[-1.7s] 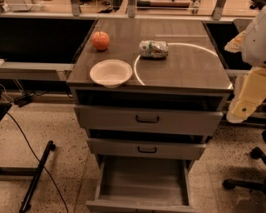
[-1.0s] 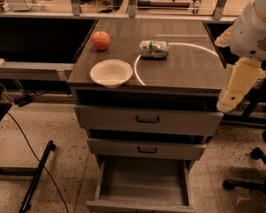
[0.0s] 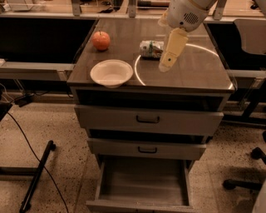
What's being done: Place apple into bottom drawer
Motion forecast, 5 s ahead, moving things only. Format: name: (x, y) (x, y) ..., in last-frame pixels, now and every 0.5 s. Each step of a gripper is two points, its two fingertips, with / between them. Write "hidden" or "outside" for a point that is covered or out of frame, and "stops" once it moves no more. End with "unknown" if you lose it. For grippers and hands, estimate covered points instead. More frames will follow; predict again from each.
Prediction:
red apple: (101, 41) (101, 41) (101, 41) (101, 41) (101, 41) (101, 41) (101, 41) (100, 41) (100, 40) (98, 40) (99, 35)
robot gripper: (163, 69)/(159, 23) (159, 66)/(156, 21) (143, 54)/(148, 12) (126, 43)/(138, 6) (114, 43)/(127, 11) (103, 42)/(117, 15) (95, 44)/(107, 21) (90, 46)/(101, 27) (91, 47)/(99, 31) (90, 45)/(95, 34) (92, 41)/(96, 30)

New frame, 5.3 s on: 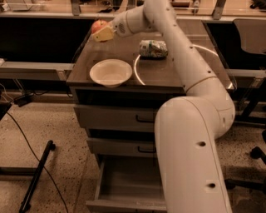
red apple: (101, 31) (108, 35) (114, 43) (119, 55) (124, 67) (132, 83) (139, 99) (150, 107) (153, 106) (160, 116) (168, 129)
robot gripper: (94, 38)/(99, 26) (102, 44)/(106, 29) (108, 55)/(113, 36) (111, 69)/(120, 46) (115, 82)/(127, 56) (124, 96)/(134, 73) (132, 111)/(140, 89) (144, 119)/(152, 97) (146, 118)/(154, 97) (154, 129)/(159, 105) (162, 143)/(165, 116)

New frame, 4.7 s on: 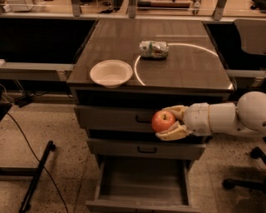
red apple: (164, 122) (170, 132) (170, 144) (169, 155) (171, 161) (170, 168) (170, 175) (164, 176) (160, 175) (157, 179) (151, 183)
robot gripper: (158, 135)/(162, 110) (164, 146)/(167, 119) (165, 158)/(167, 131) (165, 167)/(166, 143) (166, 173)/(168, 149) (166, 180)/(167, 157) (166, 186)/(166, 164) (161, 187)/(162, 166) (156, 185)/(158, 166) (153, 189)/(155, 170) (147, 193)/(150, 175)

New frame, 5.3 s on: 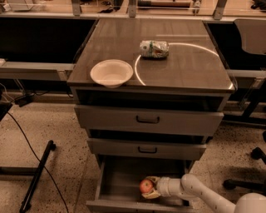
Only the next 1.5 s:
red apple: (147, 186) (141, 186) (138, 184) (136, 187)
robot gripper: (143, 195)/(146, 178) (137, 194)/(141, 178) (133, 192)/(138, 176) (133, 196)/(140, 167)

